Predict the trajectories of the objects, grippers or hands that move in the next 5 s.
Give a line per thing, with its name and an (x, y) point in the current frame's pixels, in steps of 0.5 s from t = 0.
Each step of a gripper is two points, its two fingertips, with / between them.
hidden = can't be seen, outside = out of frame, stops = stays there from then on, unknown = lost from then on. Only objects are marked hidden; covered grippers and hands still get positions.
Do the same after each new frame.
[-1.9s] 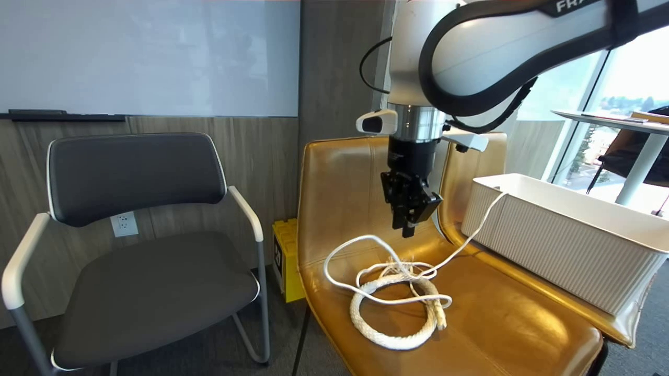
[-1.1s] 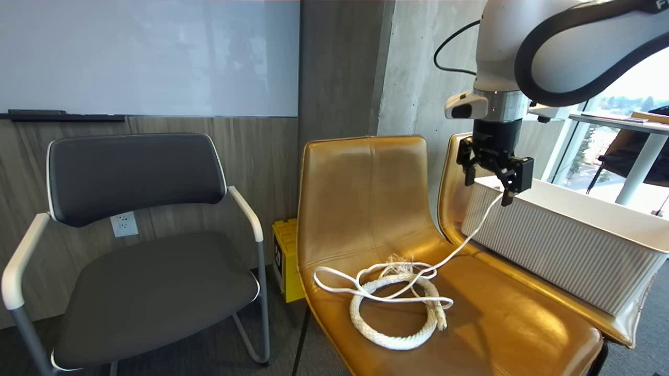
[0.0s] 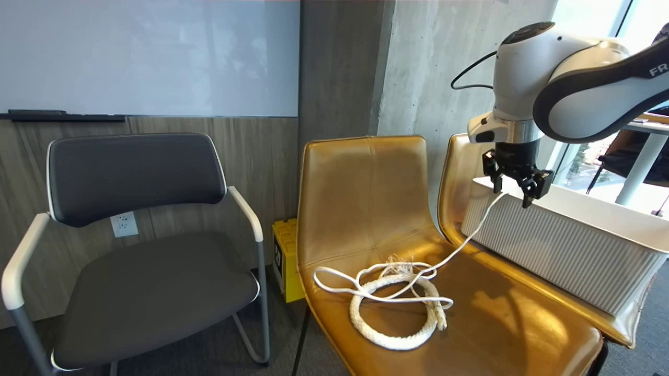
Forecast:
long thin white cord: (399, 276) (399, 276) (398, 275) (398, 271) (388, 273) (385, 276) (381, 285) (378, 289) stops
gripper: (499, 191)/(526, 204) (499, 199)/(517, 208) (496, 197)/(497, 197) (444, 211)/(446, 211) (374, 234)/(375, 235) (367, 234)/(368, 235) (404, 224)/(414, 232) (428, 167)/(455, 187) (508, 138)/(544, 161) (575, 133)/(617, 153) (597, 99)/(642, 115)

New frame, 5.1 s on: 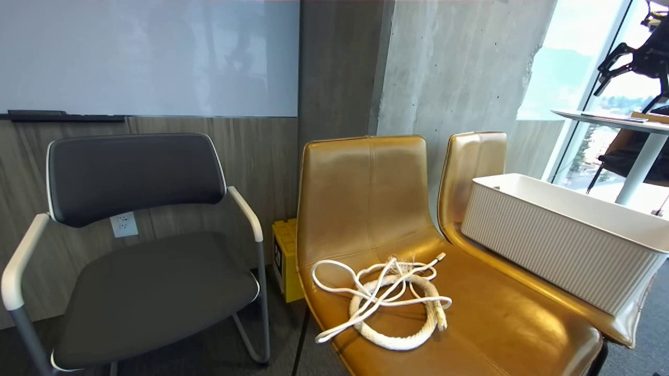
gripper: (598, 98)/(643, 114) (593, 101)/(638, 117) (590, 122)/(635, 138) (566, 166)/(607, 185) (544, 197)/(582, 217) (526, 216)/(562, 234) (514, 232)/(549, 248) (515, 241)/(541, 252) (523, 245)/(529, 247) (526, 229)/(532, 231) (531, 151)/(536, 154)

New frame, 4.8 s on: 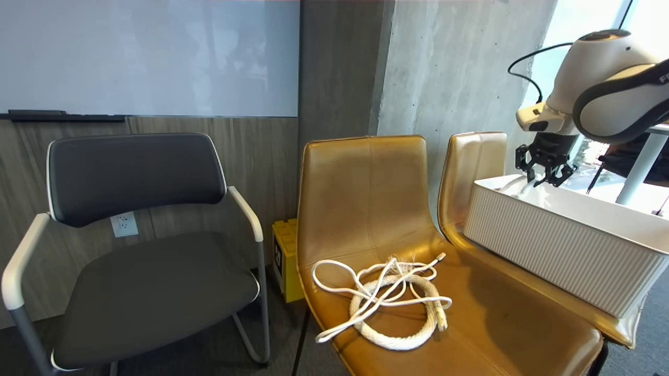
long thin white cord: (377, 289) (377, 289) (377, 289) (375, 292) (368, 298) stops
thick white braided rope: (516, 196) (493, 160) (462, 149) (367, 182) (350, 194) (375, 202) (384, 250) stops
thin frayed white rope: (535, 200) (519, 164) (471, 153) (299, 222) (399, 193) (412, 196) (416, 282) stops
gripper: (530, 184)/(535, 187) (517, 109)/(523, 112) (451, 83)/(458, 87) (360, 87)/(371, 93) (381, 94)/(389, 99) (440, 101)/(447, 105) (461, 131)/(489, 144) (494, 123)/(543, 142) (525, 141)/(573, 157) (565, 142)/(616, 154) (590, 159)/(642, 171)

